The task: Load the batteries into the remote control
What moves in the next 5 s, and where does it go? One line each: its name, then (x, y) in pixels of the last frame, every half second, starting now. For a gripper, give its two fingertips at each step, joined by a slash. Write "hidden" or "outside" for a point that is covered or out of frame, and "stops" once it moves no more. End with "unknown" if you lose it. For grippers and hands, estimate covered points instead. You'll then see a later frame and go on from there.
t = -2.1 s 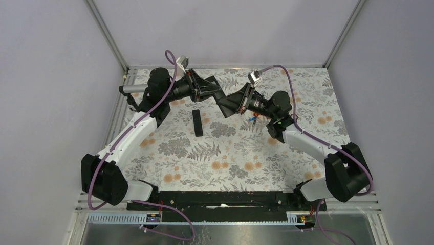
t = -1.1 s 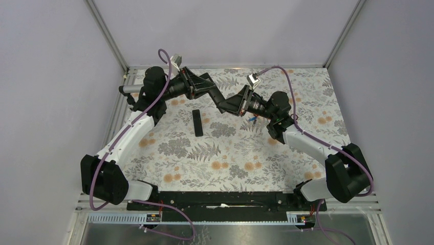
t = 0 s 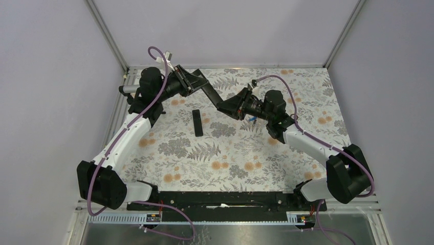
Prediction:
black remote control: (210, 89) (207, 91) (203, 103) (203, 105) (205, 105) (205, 104) (201, 102) (199, 102) (198, 102) (198, 102) (205, 106)
black battery cover: (218, 102) (216, 103) (221, 95) (240, 128) (248, 142) (251, 146) stops
robot's left gripper: (207, 81)/(208, 80) (205, 84)/(207, 84) (203, 97)/(205, 96) (203, 99)/(204, 99) (208, 100)/(209, 100) (208, 97)/(209, 97) (202, 94)/(204, 94) (200, 96)/(202, 96) stops
robot's right gripper: (217, 104)/(218, 107) (217, 105)/(218, 107) (224, 100)/(224, 101) (241, 134)/(242, 136) (249, 145)/(250, 147) (252, 138)/(260, 147) (250, 115)/(252, 117) (249, 119)/(253, 123) (250, 118)/(255, 123) (254, 120)/(256, 121) (256, 120)/(257, 120)

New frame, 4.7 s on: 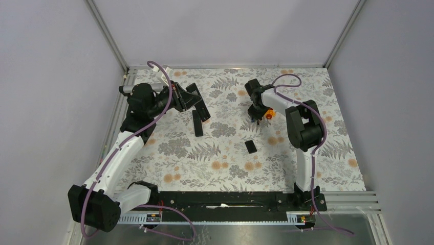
black remote control: (198, 102) (211, 109) (228, 106) (238, 104) (238, 102) (238, 100) (237, 99) (238, 99) (239, 96) (237, 88) (237, 87)
blue battery: (252, 120) (256, 114) (245, 112) (239, 110) (240, 109) (240, 108) (240, 108) (241, 108) (242, 106) (241, 99) (241, 98)
robot's left gripper: (200, 96)/(201, 96) (213, 102)/(214, 102) (236, 101)/(237, 101) (240, 98)/(241, 97) (241, 96)/(241, 95) (241, 94)/(241, 93) (241, 92)/(241, 91) (240, 92)/(241, 91) (240, 89)/(240, 88) (239, 80)/(239, 80) (238, 78)/(238, 77)
robot's right gripper: (255, 120)/(255, 120) (256, 113)/(256, 114) (249, 104)/(250, 104) (239, 111)/(240, 111) (240, 110)/(240, 110) (239, 110)/(240, 109) (238, 110)/(241, 109) (235, 106)/(244, 104) (239, 96)/(256, 98) (235, 89)/(246, 101) (233, 91)/(238, 100)

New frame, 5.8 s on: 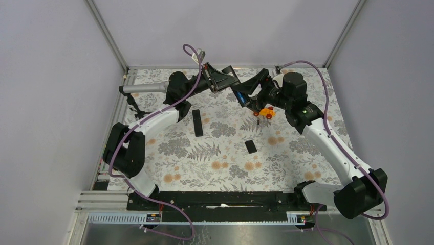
black remote control: (236, 87) (235, 86) (236, 87) (235, 84) (229, 90) (222, 97) (215, 104) (213, 102) (213, 99) (218, 97) (232, 103)
blue battery: (241, 97) (241, 97) (241, 99) (241, 96) (234, 101) (226, 108) (217, 115) (215, 113) (216, 110) (220, 109) (233, 113)
black battery: (258, 122) (258, 122) (258, 122) (258, 122) (258, 122) (258, 122) (258, 122) (259, 122) (254, 106) (251, 94) (251, 101)
robot's left gripper: (237, 79)/(237, 78) (237, 78)/(237, 77) (237, 79)/(237, 78) (236, 76)/(236, 75) (226, 83)/(227, 82) (218, 96)/(220, 96) (217, 98)/(219, 98) (214, 95)/(216, 95) (214, 93)/(215, 92) (219, 91)/(220, 91) (233, 95)/(234, 95)
robot's right gripper: (234, 87)/(239, 100) (235, 88)/(238, 98) (235, 92)/(237, 98) (235, 89)/(239, 100) (249, 89)/(257, 100) (252, 126)/(262, 129) (254, 125)/(260, 125) (261, 124)/(261, 124) (255, 113)/(256, 113) (251, 95)/(252, 95) (248, 99)/(249, 99)

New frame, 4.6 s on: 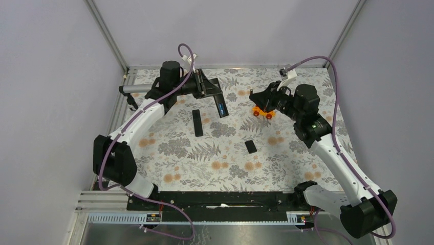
black remote control: (219, 97) (235, 104) (245, 107) (245, 107) (246, 107) (246, 102) (244, 94) (243, 91) (242, 90) (241, 89) (236, 88)
blue battery: (221, 109) (237, 115) (246, 117) (247, 117) (247, 118) hidden (246, 96) (245, 95) (243, 93) (242, 92) (238, 94)
black battery: (252, 93) (250, 103) (251, 117) (250, 117) (250, 117) hidden hidden hidden hidden (244, 90) (241, 93)
robot's left gripper: (221, 92)/(222, 91) (237, 98)/(238, 97) (246, 101)/(247, 100) (247, 101)/(248, 100) (247, 102)/(248, 100) (247, 98)/(248, 97) (246, 87)/(246, 85) (241, 80)/(241, 78) (239, 80)/(238, 78) stops
robot's right gripper: (250, 96)/(251, 95) (248, 103)/(249, 103) (250, 119)/(251, 119) (249, 119)/(251, 120) (248, 117)/(252, 118) (244, 111)/(258, 115) (243, 102)/(252, 109) (249, 94)/(253, 104) (248, 89)/(250, 98) (246, 90)/(247, 96) (244, 92)/(244, 94)

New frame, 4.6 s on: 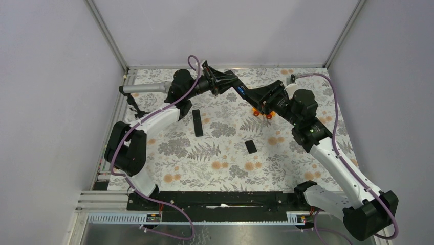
black remote control: (241, 89) (234, 88) (227, 87) (210, 93) (203, 97) (204, 96) (211, 100) (218, 103) (222, 103) stops
black battery cover: (251, 146) (251, 146) (251, 146) (251, 146) (251, 146) (250, 144) (246, 131) (240, 118) (234, 112) (230, 112) (229, 112)
blue battery: (241, 91) (237, 95) (232, 99) (213, 106) (207, 109) (208, 107) (214, 111) (220, 114) (224, 114) (224, 114) hidden
black battery: (244, 90) (239, 94) (234, 98) (216, 105) (209, 107) (210, 107) (217, 110) (223, 113) (226, 113) (227, 113) hidden
robot's left gripper: (238, 79)/(237, 77) (237, 78)/(237, 76) (228, 80)/(229, 79) (211, 88)/(212, 87) (202, 91)/(203, 90) (202, 89)/(204, 88) (206, 89)/(207, 89) (220, 97)/(221, 97) (225, 98)/(226, 97) (224, 98)/(225, 97) (226, 95)/(227, 94)
robot's right gripper: (244, 91)/(246, 96) (243, 90)/(244, 96) (251, 90)/(257, 100) (242, 139)/(259, 139) (246, 155)/(262, 151) (247, 151)/(259, 149) (248, 148)/(256, 147) (237, 123)/(245, 121) (230, 122)/(236, 118) (228, 118)/(235, 114) (227, 119)/(233, 116)

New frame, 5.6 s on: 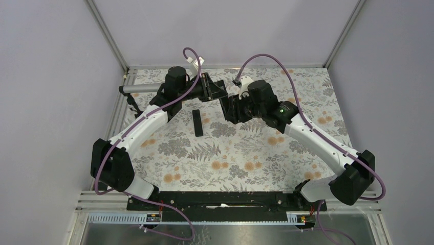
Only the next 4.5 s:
black remote control: (224, 100) (224, 101) (223, 101) (222, 101) (222, 100) (223, 104) (225, 106) (222, 107) (214, 109) (210, 112)
black battery cover: (229, 113) (228, 114) (227, 114) (227, 114) (226, 114) (228, 121) (240, 142) (256, 171) stops
blue battery: hidden hidden hidden hidden hidden hidden (227, 119) (224, 119) (217, 121) (213, 123)
black battery: hidden hidden hidden hidden hidden hidden (230, 118) (227, 118) (220, 120) (216, 122)
robot's left gripper: (226, 94)/(227, 94) (226, 94)/(227, 94) (225, 95)/(226, 95) (225, 95)/(226, 94) (224, 94)/(225, 93) (225, 98)/(226, 97) (228, 100)/(229, 100) (223, 102)/(224, 102) (215, 103)/(216, 103) (209, 107)/(210, 107)
robot's right gripper: (226, 117)/(233, 114) (225, 117)/(232, 114) (224, 119)/(231, 116) (223, 118)/(230, 115) (222, 116)/(230, 114) (221, 118)/(229, 116) (218, 116)/(227, 115) (223, 117)/(238, 116) (256, 150)/(267, 151) (257, 152)/(262, 157)

